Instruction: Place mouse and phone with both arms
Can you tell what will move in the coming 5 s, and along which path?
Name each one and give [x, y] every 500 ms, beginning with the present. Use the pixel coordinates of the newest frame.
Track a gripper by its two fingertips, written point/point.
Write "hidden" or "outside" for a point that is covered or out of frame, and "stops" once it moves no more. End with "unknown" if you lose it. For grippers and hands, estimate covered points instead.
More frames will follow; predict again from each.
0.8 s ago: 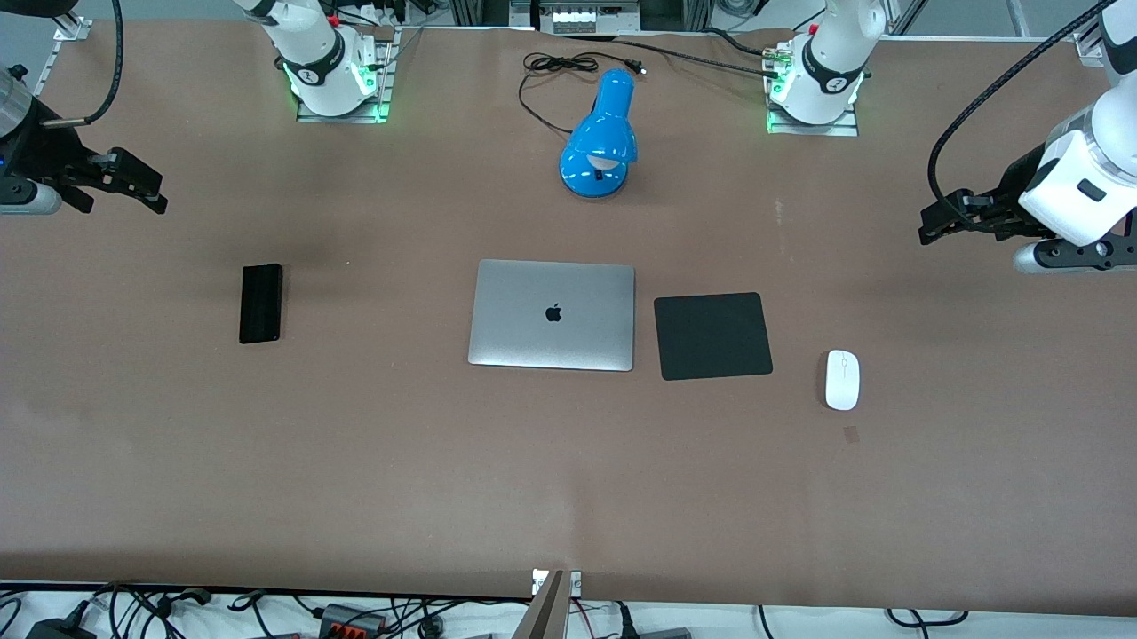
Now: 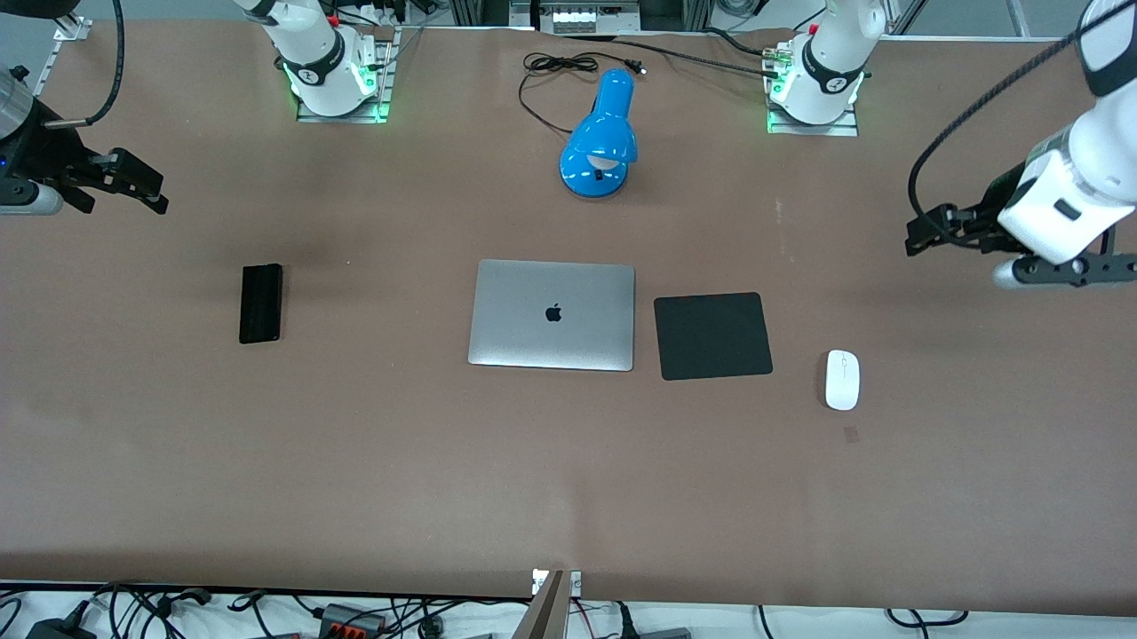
white computer mouse: [842, 380] [842, 380] [842, 380] [842, 380] [842, 380] [842, 380] [842, 380] [841, 380] [827, 377] [785, 363] [743, 347]
robot's left gripper: [908, 250]/[976, 249] [880, 303]/[938, 299] [853, 356]/[906, 354] [820, 365]/[869, 365] [816, 373]/[865, 375] [816, 374]/[864, 378] [814, 373]/[861, 377] [819, 374]/[850, 377] [813, 373]/[843, 377] [763, 356]/[793, 363] [717, 339]/[746, 343]
robot's right gripper: [94, 208]/[161, 209] [137, 234]/[198, 235] [186, 280]/[240, 281] [211, 305]/[261, 305] [223, 312]/[269, 310] [228, 305]/[273, 302] [232, 301]/[276, 299] [236, 299]/[280, 297] stops

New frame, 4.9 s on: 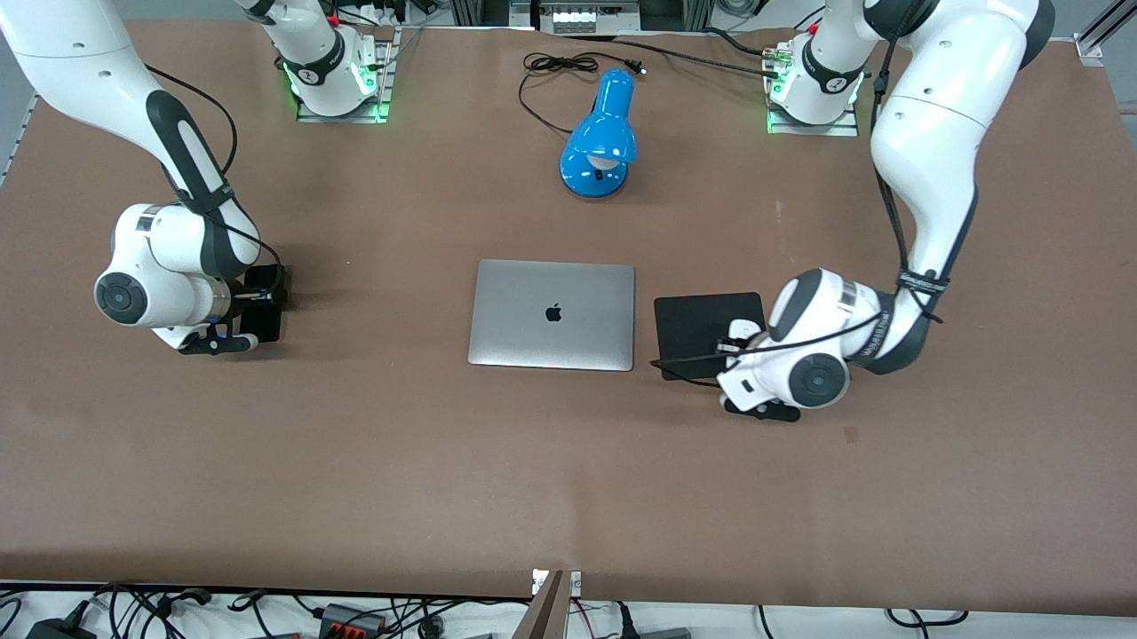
black phone: [261, 304] [280, 308] [299, 312] [321, 316] [392, 316] [426, 313] stops
white computer mouse: [744, 348] [738, 344] [731, 339] stops
robot's left gripper: [725, 342]/[755, 347] [708, 330]/[738, 335] [704, 328]/[747, 334] [773, 330]/[827, 331] [848, 272]/[914, 269] [887, 261]/[955, 253] [871, 259]/[937, 252] [886, 240]/[951, 233] [912, 254]/[975, 246] [910, 255]/[976, 247] [904, 241]/[972, 235]
robot's right gripper: [243, 299]/[280, 297] [243, 299]/[279, 297] [248, 307]/[285, 303] [302, 311]/[341, 310] [374, 307]/[411, 314] [405, 303]/[441, 311] [415, 301]/[451, 304] [415, 302]/[451, 305] [392, 316]/[439, 321] [302, 328]/[360, 332] [171, 326]/[234, 331]

